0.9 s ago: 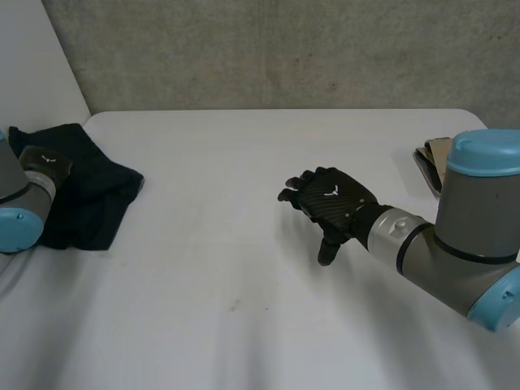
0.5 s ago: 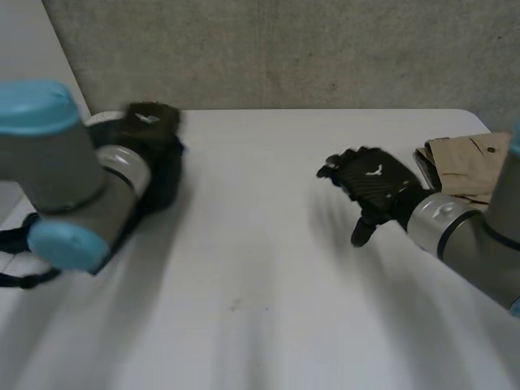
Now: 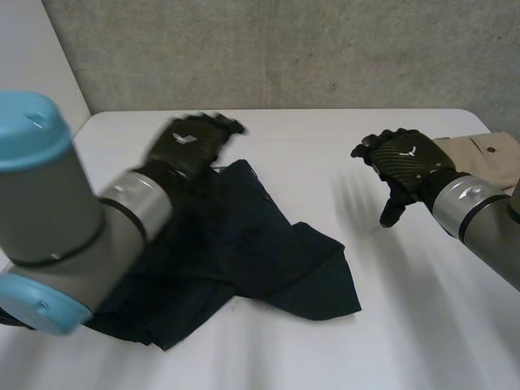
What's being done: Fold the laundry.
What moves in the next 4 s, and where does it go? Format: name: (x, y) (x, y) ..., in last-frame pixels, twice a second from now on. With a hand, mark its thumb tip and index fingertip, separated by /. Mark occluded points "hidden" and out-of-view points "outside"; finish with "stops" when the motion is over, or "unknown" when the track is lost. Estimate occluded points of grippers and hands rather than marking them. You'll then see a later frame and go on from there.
dark navy shorts: (215, 260) (211, 266) (207, 272) (203, 277) (205, 278) (206, 279) (207, 280) (204, 264) (226, 250)
left robot hand: (218, 213)/(245, 130) (196, 222)/(218, 144) (175, 230)/(191, 157) (156, 239)/(168, 170) (149, 246)/(160, 177) (141, 254)/(152, 185) (138, 264)/(148, 196) (150, 247)/(148, 172) (193, 208)/(197, 130)
right robot hand: (386, 223)/(353, 154) (326, 281)/(294, 225) (266, 338)/(235, 295) (219, 372)/(191, 341) (226, 317)/(201, 290) (233, 262)/(212, 239) (232, 235)/(210, 214) (250, 145)/(236, 128) (288, 124)/(278, 109)

